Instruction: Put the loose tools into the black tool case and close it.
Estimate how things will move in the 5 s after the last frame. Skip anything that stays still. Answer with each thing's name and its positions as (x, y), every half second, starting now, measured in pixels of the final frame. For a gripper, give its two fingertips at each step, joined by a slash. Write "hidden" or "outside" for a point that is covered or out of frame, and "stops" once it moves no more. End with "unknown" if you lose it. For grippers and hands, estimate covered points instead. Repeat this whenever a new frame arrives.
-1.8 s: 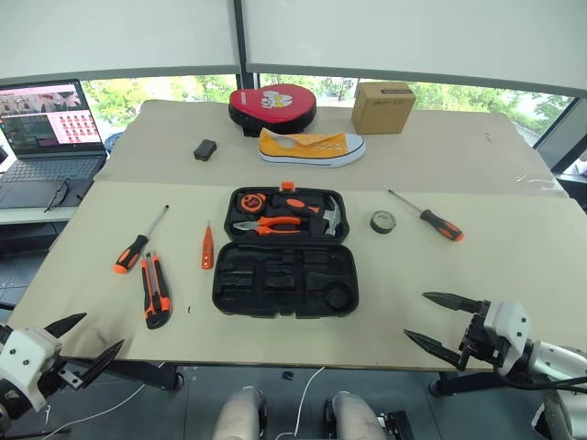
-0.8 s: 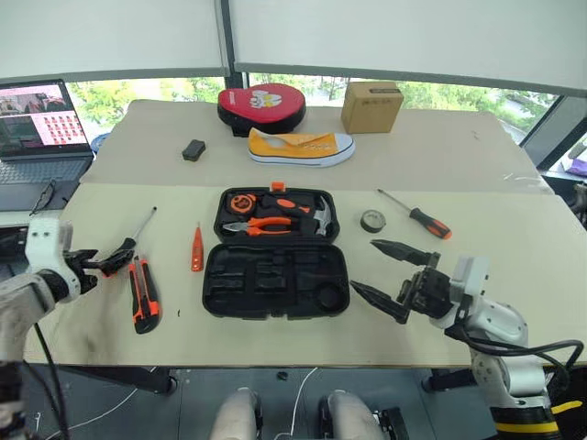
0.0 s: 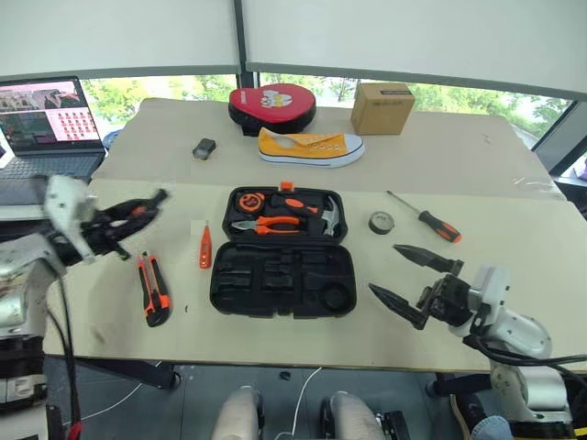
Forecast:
black tool case: (284, 253) (282, 252) (281, 251) (282, 249) (283, 250) (280, 251) (276, 251) (274, 251) (268, 252) (271, 252) (274, 251)
black and orange screwdriver: (143, 206) (210, 231) (265, 250) (266, 250) (267, 252) (265, 252) (261, 253) (258, 254) (253, 255) (256, 254) (259, 253)
black and orange screwdriver: (430, 220) (427, 218) (426, 218) (428, 218) (429, 219) (424, 217) (421, 214) (414, 212) (376, 197) (322, 232) (298, 261)
orange voltage tester pen: (205, 247) (203, 247) (202, 246) (203, 246) (204, 246) (202, 248) (197, 250) (194, 252) (188, 254) (192, 252) (196, 251)
orange and black utility knife: (154, 290) (153, 290) (153, 290) (154, 289) (155, 290) (153, 292) (147, 296) (144, 298) (138, 302) (141, 299) (144, 297)
roll of black tape: (381, 223) (378, 221) (377, 220) (379, 221) (380, 221) (375, 220) (372, 218) (370, 217) (364, 216) (368, 217) (372, 217)
left gripper: (152, 200)/(159, 211) (207, 227)/(210, 238) (253, 247)/(252, 258) (265, 244)/(264, 253) (269, 245)/(276, 251) (224, 246)/(239, 270) (214, 246)/(229, 282) (227, 245)/(241, 281) (210, 252)/(228, 287) (198, 266)/(217, 303) (200, 274)/(218, 313)
right gripper: (393, 246)/(368, 283) (404, 244)/(380, 281) (413, 243)/(388, 280) (411, 245)/(387, 281) (426, 248)/(398, 280) (475, 263)/(440, 285) (468, 238)/(438, 255) (433, 217)/(417, 230) (391, 201)/(385, 215) (340, 227)/(340, 243) (318, 252)/(319, 267)

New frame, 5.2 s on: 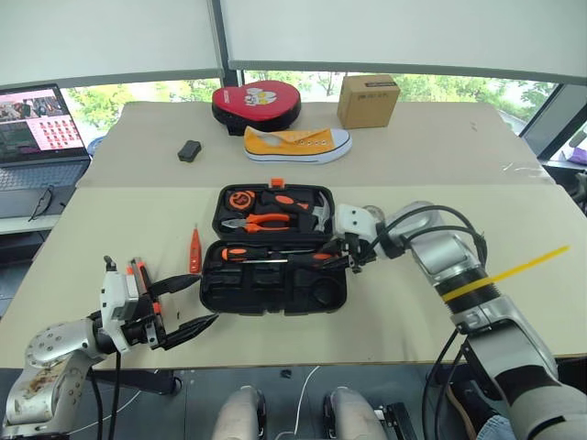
orange voltage tester pen: (195, 251) (194, 251) (193, 252) (193, 251) (194, 251) (195, 249) (199, 248) (203, 247) (184, 253) (250, 256) (257, 268)
left gripper: (202, 276)/(219, 314) (200, 279)/(217, 316) (197, 281)/(216, 317) (183, 279)/(206, 312) (33, 313)/(79, 315) (124, 236)/(162, 240) (164, 236)/(192, 240) (199, 236)/(216, 239) (180, 246)/(192, 247) (249, 247)/(249, 262) (257, 260)/(257, 273)
right gripper: (316, 251)/(317, 267) (311, 232)/(310, 255) (287, 252)/(286, 261) (277, 257)/(277, 260) (375, 246)/(367, 285) (368, 231)/(358, 274) (362, 231)/(352, 276) (356, 231)/(348, 277) (355, 229)/(346, 275) (371, 243)/(362, 289) (371, 245)/(360, 291)

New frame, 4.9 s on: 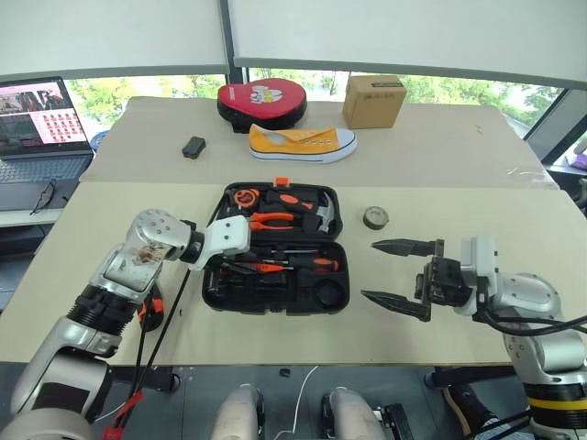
orange voltage tester pen: (257, 268) (256, 269) (254, 269) (252, 270) stops
orange and black utility knife: (148, 293) (150, 292) (150, 292) (150, 292) (150, 292) (145, 296) (151, 292) (148, 293) (148, 288) (217, 277) (242, 280)
left gripper: (258, 259)/(258, 272) (256, 261)/(256, 274) (257, 263)/(257, 272) (258, 265)/(258, 269) (259, 266)/(259, 273) (216, 245)/(224, 254) (61, 336)/(103, 339) (94, 305)/(138, 302) (132, 290)/(161, 285) (211, 272)/(220, 292) (242, 264)/(245, 293)
right gripper: (371, 245)/(360, 291) (371, 246)/(360, 291) (370, 246)/(359, 290) (370, 246)/(358, 290) (368, 246)/(356, 290) (371, 251)/(361, 293) (369, 263)/(362, 310) (361, 257)/(355, 304) (357, 256)/(351, 302) (384, 252)/(377, 298) (391, 251)/(383, 297)

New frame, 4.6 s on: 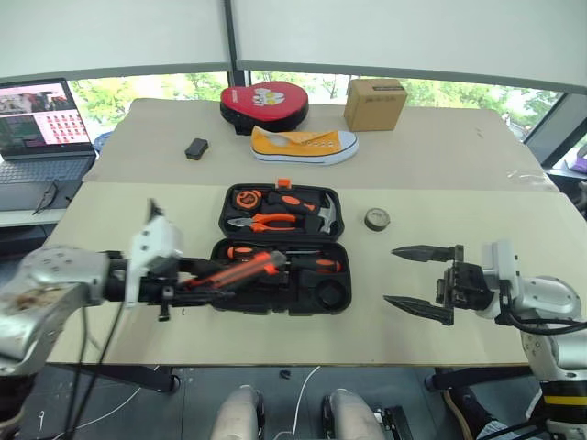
orange and black utility knife: (234, 274) (244, 282) (254, 289) (261, 295) (262, 296) (263, 297) (261, 298) stops
roll of black tape: (377, 219) (377, 219) (376, 219) (376, 219) (376, 220) (377, 221) (373, 222) (367, 224) (362, 225) (340, 236) (334, 270)
left gripper: (229, 268)/(235, 294) (245, 263)/(248, 293) (261, 258)/(261, 292) (272, 254)/(271, 289) (263, 256)/(264, 283) (253, 258)/(256, 278) (218, 246)/(234, 270) (220, 250)/(237, 281) (222, 254)/(241, 292) (219, 268)/(234, 312) (210, 275)/(225, 319)
right gripper: (391, 251)/(383, 297) (391, 251)/(382, 297) (392, 252)/(381, 297) (393, 253)/(380, 297) (407, 256)/(390, 296) (421, 259)/(401, 295) (443, 268)/(418, 292) (409, 249)/(391, 268) (375, 230)/(365, 244) (341, 234)/(336, 248) (332, 266)/(333, 290)

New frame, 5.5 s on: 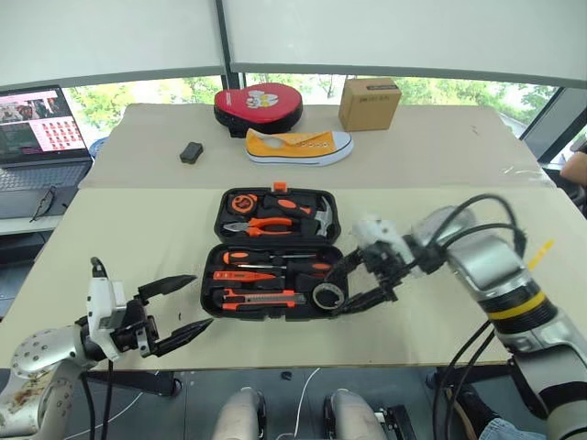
black tool case: (276, 256) (275, 256) (276, 261) (295, 280) (300, 285) (300, 284) (301, 282) (302, 273) (301, 275) (299, 299) (296, 324)
black and orange screwdriver: (260, 257) (260, 257) (262, 261) (279, 280) (283, 284) (283, 284) (284, 282) (284, 278) (283, 280) hidden hidden
black and orange screwdriver: (296, 269) (296, 269) (297, 274) (316, 294) (321, 299) (321, 299) (321, 296) (322, 291) (321, 290) hidden hidden
orange voltage tester pen: (245, 276) (244, 276) (245, 281) (262, 301) (266, 306) (266, 306) (267, 303) (269, 301) (269, 303) hidden hidden
orange and black utility knife: (260, 300) (259, 299) (259, 305) (277, 328) (282, 334) (282, 334) (283, 330) (285, 326) (287, 328) hidden hidden
roll of black tape: (328, 297) (327, 297) (329, 305) (351, 330) (357, 335) (358, 335) (359, 331) (360, 324) (362, 320) hidden hidden
left gripper: (197, 276)/(214, 319) (199, 245)/(205, 259) (213, 240)/(216, 242) (233, 261)/(235, 265) (208, 240)/(230, 250) (237, 240)/(245, 246) (256, 239)/(252, 244) (244, 239)/(243, 244) (227, 245)/(229, 249) (229, 252)/(231, 255) (231, 258)/(233, 261)
right gripper: (324, 279)/(330, 313) (331, 251)/(333, 263) (336, 249)/(336, 253) (357, 273)/(357, 276) (390, 245)/(373, 260) (365, 245)/(358, 253) (354, 245)/(351, 250) (362, 239)/(360, 244) (368, 261)/(368, 265) (368, 326)/(367, 330) (367, 390)/(367, 394)

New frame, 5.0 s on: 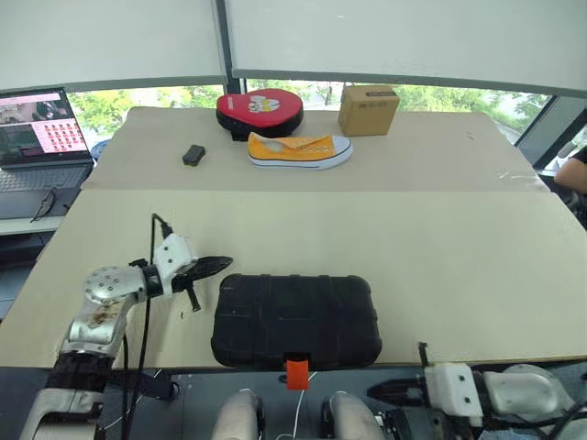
black tool case: (296, 324) (302, 282) (305, 276) (302, 278) (301, 285) (297, 287) (295, 289) (292, 291) stops
left gripper: (231, 258)/(233, 261) (238, 266)/(239, 269) (245, 242)/(247, 245) (323, 259)/(324, 262) (328, 267)/(329, 270) (324, 271)/(325, 274) (322, 273)/(323, 275) (320, 274)/(321, 277) stops
right gripper: (367, 390)/(367, 394) (341, 302)/(340, 305) (352, 277)/(352, 280) (369, 308)/(369, 311) (357, 302)/(357, 305) (344, 298)/(344, 301) (341, 307)/(341, 311) (329, 308)/(329, 312) (320, 313)/(320, 316) (332, 318)/(332, 322) (330, 331)/(330, 335)

